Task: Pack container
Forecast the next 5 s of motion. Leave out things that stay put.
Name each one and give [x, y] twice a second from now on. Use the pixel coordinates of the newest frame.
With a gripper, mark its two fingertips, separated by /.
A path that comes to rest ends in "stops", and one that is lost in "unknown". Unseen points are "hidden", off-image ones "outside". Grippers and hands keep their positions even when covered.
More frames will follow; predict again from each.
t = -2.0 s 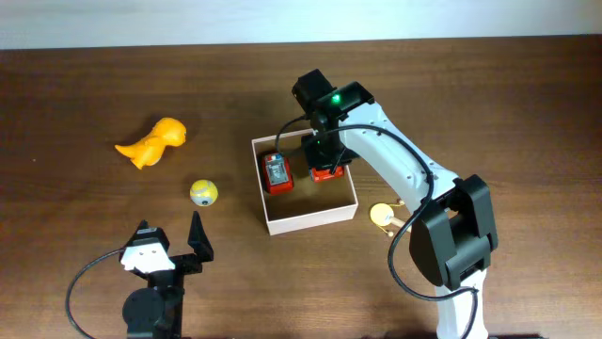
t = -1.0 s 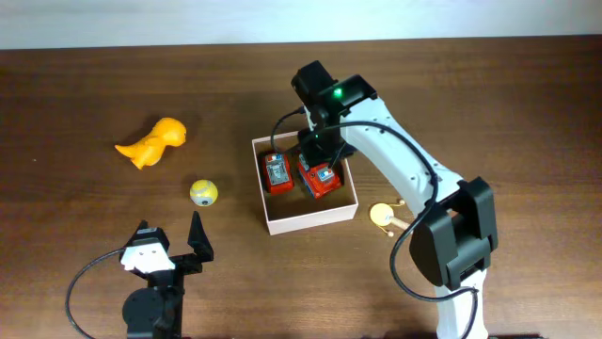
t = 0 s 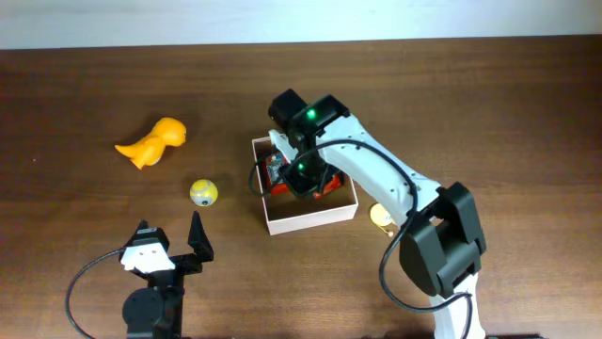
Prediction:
white open box: [305, 181] [308, 180] [312, 179] [314, 178] [316, 177] [318, 176] [316, 176] stops
small red toy truck: [277, 172] [280, 171] [284, 170] [286, 170] [288, 169] [290, 169] [287, 170] [280, 174] stops
larger red toy truck: [320, 175] [324, 172] [328, 169] [330, 165] [333, 162] [335, 159] [333, 159] [328, 160] stops
robot's right gripper: [298, 196]/[306, 191] [302, 192]/[310, 187] [314, 177]/[322, 173] [308, 169]/[316, 165] [305, 170]/[312, 166] [309, 167]/[316, 162] [299, 172]/[307, 168] [291, 174]/[309, 165] stops

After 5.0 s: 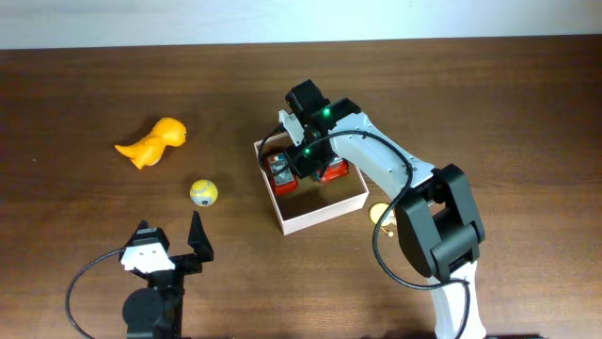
robot's right gripper: [293, 170]/[305, 164] [297, 168]/[304, 165] [290, 142]/[297, 138] [354, 124]/[362, 121] [383, 162]/[391, 160] [372, 171]/[379, 169] [355, 172]/[362, 170] [350, 160]/[356, 158] [347, 134]/[354, 131] [346, 128]/[352, 125] [338, 115]/[344, 111]

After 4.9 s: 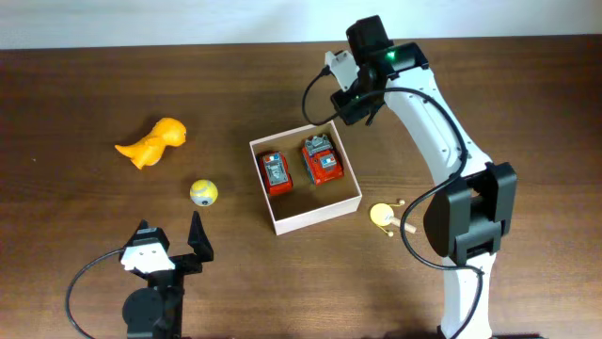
white open box: [306, 177] [306, 177] [306, 177] [313, 173] [320, 169] [324, 166] [325, 164] [323, 161] [314, 155] stops
small red toy truck: [275, 173] [275, 173] [275, 173] [282, 168] [290, 164] [293, 161] [294, 158] [294, 154] [288, 145] stops
larger red toy truck: [322, 159] [322, 159] [322, 159] [329, 155] [336, 151] [339, 149] [340, 148] [340, 146] [336, 144] stops
robot's right gripper: [339, 114]/[346, 110] [328, 121]/[334, 117] [329, 129]/[334, 125] [328, 133]/[333, 129] [344, 124]/[350, 121] [351, 121]/[357, 119] [351, 120]/[358, 120] [351, 119]/[357, 121] [348, 119]/[354, 122] [343, 117]/[357, 124] [344, 113]/[362, 119]

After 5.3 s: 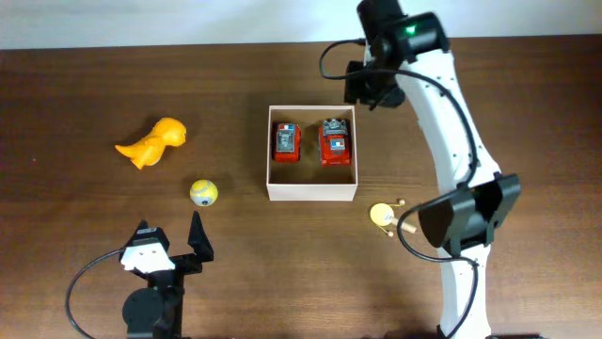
robot's right gripper: [350, 99]/[373, 101] [376, 121]/[399, 115] [409, 119]/[438, 112] [405, 201]/[431, 195] [393, 214]/[419, 205] [395, 223]/[418, 211] [394, 233]/[417, 221] [395, 230]/[415, 222] [399, 226]/[411, 224] [390, 231]/[398, 230] [386, 228]/[394, 227]

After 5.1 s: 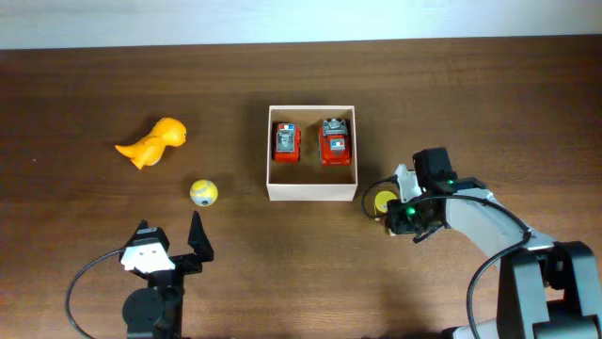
yellow wooden rattle drum: [388, 210] [391, 208] [395, 206] [397, 198] [400, 138] [374, 107] [320, 105] [311, 117] [309, 129] [309, 142] [309, 142]
robot's right gripper: [387, 224]/[395, 224] [395, 221]/[401, 220] [398, 219]/[400, 219] [398, 207]/[401, 207] [403, 147]/[406, 147] [370, 124]/[373, 124] [315, 118]/[318, 117] [307, 122]/[310, 123] [298, 126]/[318, 127] [296, 122]/[316, 122] [302, 89]/[329, 81]

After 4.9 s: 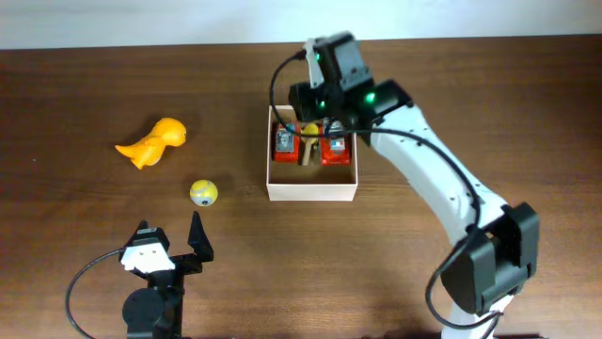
robot's left gripper: [147, 221]/[195, 213] [147, 221]/[195, 213] [147, 221]/[195, 213] [147, 221]/[195, 213] [147, 210]/[196, 205] [114, 160]/[173, 155] [164, 150]/[210, 145] [163, 129]/[200, 114] [142, 149]/[171, 131] [128, 149]/[145, 137] [148, 156]/[163, 143]
robot's right gripper: [293, 96]/[316, 89] [412, 71]/[460, 72] [477, 84]/[525, 98] stops

